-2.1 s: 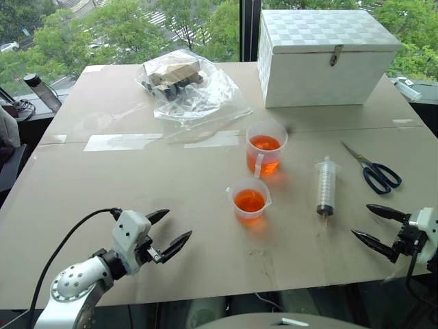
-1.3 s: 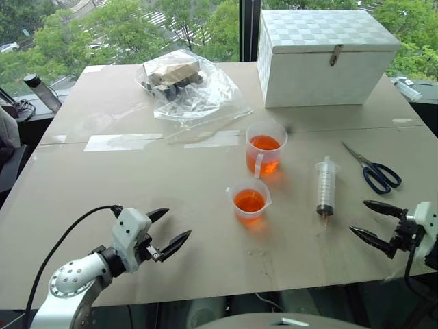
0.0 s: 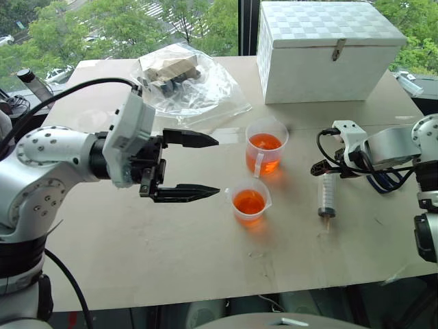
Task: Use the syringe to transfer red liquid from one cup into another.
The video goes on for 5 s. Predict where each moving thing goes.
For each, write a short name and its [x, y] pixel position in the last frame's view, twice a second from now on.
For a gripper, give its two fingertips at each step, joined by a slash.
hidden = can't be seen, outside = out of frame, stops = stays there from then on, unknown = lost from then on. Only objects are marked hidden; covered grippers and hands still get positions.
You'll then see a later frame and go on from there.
clear plastic syringe: [326, 190] [324, 190] [320, 170] [300, 109] [270, 74] [263, 93] [264, 95] [264, 97] [265, 103] stops
left gripper: [219, 143]/[220, 190] [216, 149]/[218, 196] [209, 131]/[215, 176] [190, 68]/[206, 107] [194, 21]/[214, 55] [239, 39]/[252, 68] [263, 53]/[274, 73] [267, 59]/[278, 75] [274, 67]/[280, 74] [276, 65]/[283, 71] [276, 64]/[283, 70]
right gripper: [311, 172]/[316, 167] [306, 175]/[313, 169] [305, 156]/[315, 150] [284, 95]/[299, 88] [254, 62]/[279, 51] [248, 84]/[273, 73] [249, 88]/[274, 75] [250, 91]/[274, 79] [250, 95]/[275, 85] [253, 95]/[278, 86] [252, 97]/[277, 89]

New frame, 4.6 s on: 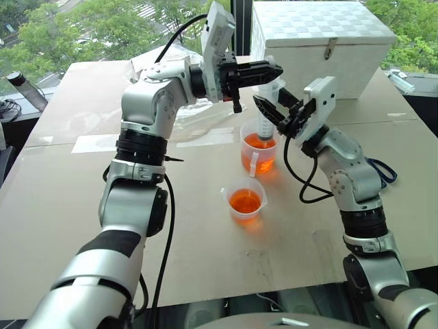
clear plastic syringe: [268, 102] [267, 102] [266, 102] [267, 96] [270, 86] [267, 100] [262, 120] [255, 144] [252, 149] [249, 154] [247, 158]
left gripper: [276, 65]/[283, 71] [276, 64]/[282, 69] [275, 62]/[281, 68] [260, 64]/[266, 74] [236, 69]/[242, 83] [235, 63]/[239, 78] [237, 61]/[238, 76] [238, 60]/[237, 77] [241, 78]/[242, 93] [244, 95]/[248, 109] [246, 109]/[251, 122]
right gripper: [253, 95]/[278, 86] [252, 98]/[277, 89] [252, 100]/[277, 92] [253, 94]/[278, 86] [255, 82]/[281, 75] [251, 100]/[279, 89] [246, 125]/[274, 110] [238, 151]/[266, 133] [235, 156]/[263, 137] [233, 161]/[259, 140] [230, 164]/[257, 142]

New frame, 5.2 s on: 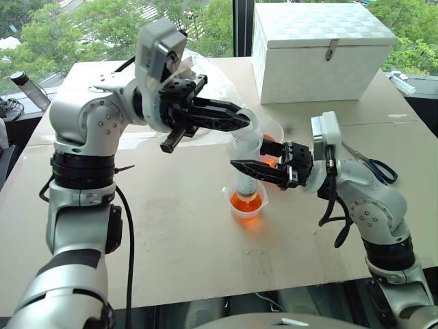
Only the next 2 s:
clear plastic syringe: [247, 158] [248, 154] [252, 145] [296, 117] [321, 163]
left gripper: [245, 110]/[250, 123] [249, 109]/[255, 121] [244, 96]/[239, 125] [200, 71]/[205, 99] [173, 129]/[189, 151]
right gripper: [230, 161]/[257, 139] [233, 151]/[259, 131] [236, 143]/[263, 123] [282, 110]/[312, 96] [302, 149]/[317, 144]

